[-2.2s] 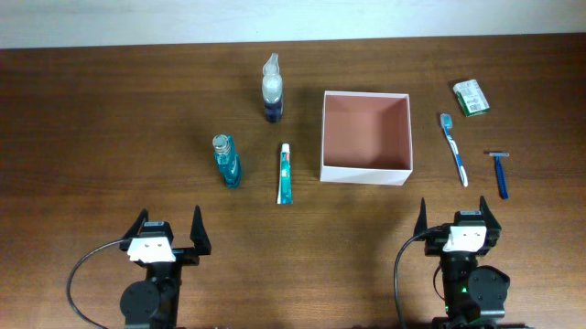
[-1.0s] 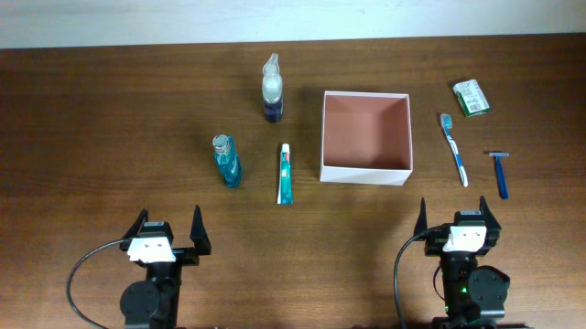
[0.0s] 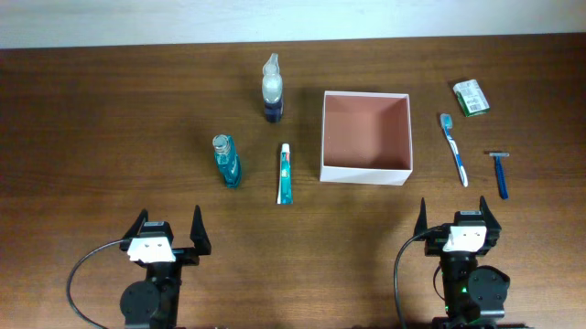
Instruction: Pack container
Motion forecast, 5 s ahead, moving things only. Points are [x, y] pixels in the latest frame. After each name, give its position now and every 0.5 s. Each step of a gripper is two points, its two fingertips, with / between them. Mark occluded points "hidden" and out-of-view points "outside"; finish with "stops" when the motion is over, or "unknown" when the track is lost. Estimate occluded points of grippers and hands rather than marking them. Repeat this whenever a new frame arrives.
robot's left gripper: [148, 211]/[196, 208] [147, 201]/[198, 202] [152, 168]/[208, 184] [168, 95]/[219, 111] [190, 123]/[238, 131] [193, 136]/[241, 134] [200, 155]/[245, 150] [203, 162]/[247, 159] [208, 160]/[245, 156] [214, 162]/[238, 159] [217, 163]/[233, 162]

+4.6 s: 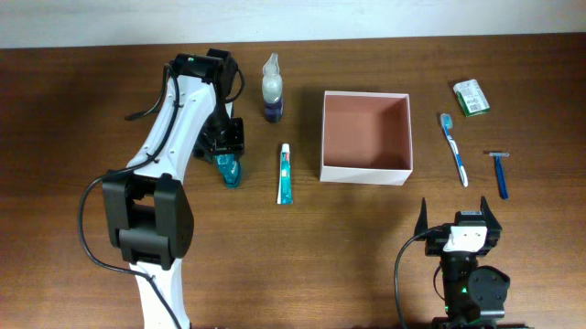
teal mouthwash bottle: [227, 162] [225, 163] [232, 111] hidden hidden hidden [340, 105] stops
robot's left gripper: [215, 163]/[236, 161] [217, 163]/[233, 161] [224, 113]/[241, 111] [303, 97]/[322, 100] [339, 80]/[357, 84] [331, 115]/[347, 117] [333, 111]/[349, 113] [326, 120]/[344, 123] [326, 116]/[348, 120] [327, 87]/[355, 92] [241, 56]/[276, 56]

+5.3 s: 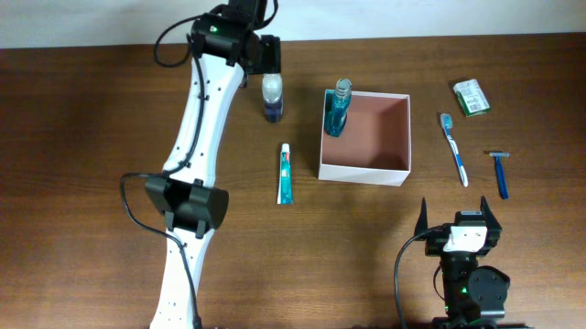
clear pump bottle with purple liquid: [272, 90] [272, 90] [272, 90] [272, 90] [272, 90] [272, 90] [271, 90] [270, 88] [270, 62] [325, 80] [371, 96]
robot's left gripper: [241, 62]/[274, 61] [249, 64]/[281, 67] [255, 67]/[286, 70] [255, 68]/[286, 71] [259, 70]/[283, 73] [260, 70]/[283, 72] [265, 70]/[278, 71] [265, 70]/[278, 71] [264, 30]/[278, 31] [343, 7]/[355, 11] [386, 44]/[397, 49]

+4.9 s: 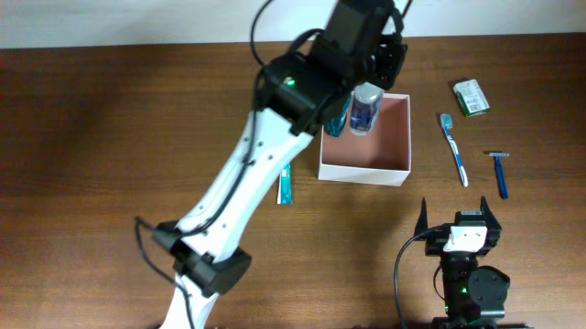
clear pump bottle with purple liquid: [368, 95] [381, 101] [375, 108] [365, 103] [364, 107] stops
robot's left gripper: [384, 38]/[395, 43] [391, 58]/[401, 62] [386, 72]/[395, 76] [374, 66]/[384, 70] [371, 73]/[382, 78] [370, 71]/[386, 77] [375, 44]/[402, 54] outside/[321, 2] [181, 45]/[226, 30] [191, 71]/[234, 59] [193, 65]/[235, 52]
robot's right gripper: [425, 200]/[477, 199] [425, 200]/[477, 199] [425, 200]/[477, 199] [425, 200]/[477, 199] [425, 200]/[477, 199] [425, 200]/[477, 199] [425, 200]/[477, 199] [425, 200]/[477, 199] [425, 200]/[477, 199] [437, 187]/[494, 188] [482, 160]/[556, 167]

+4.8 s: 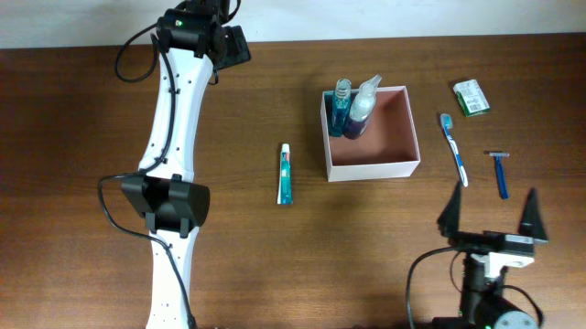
robot's right gripper: [461, 181]/[526, 187] [479, 122]/[548, 112] [463, 89]/[519, 71] [469, 64]/[524, 48] [477, 45]/[526, 33] [454, 78]/[494, 69] [458, 91]/[497, 85] [450, 108]/[487, 102] [451, 102]/[488, 94] [451, 104]/[482, 97] [457, 105]/[474, 101]

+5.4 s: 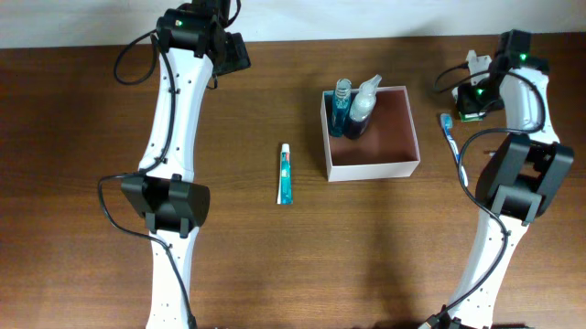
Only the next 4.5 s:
green and white soap packet: [468, 103] [470, 76] [453, 66] [414, 114] [344, 148] stops
robot's right gripper: [459, 107]/[475, 104] [456, 76]/[475, 74] [441, 68]/[463, 65] [418, 97]/[444, 95] [407, 114]/[435, 113] [453, 102]/[489, 106] [432, 144]/[468, 142] [434, 153]/[460, 150] [438, 147]/[458, 144] [441, 149]/[455, 146]

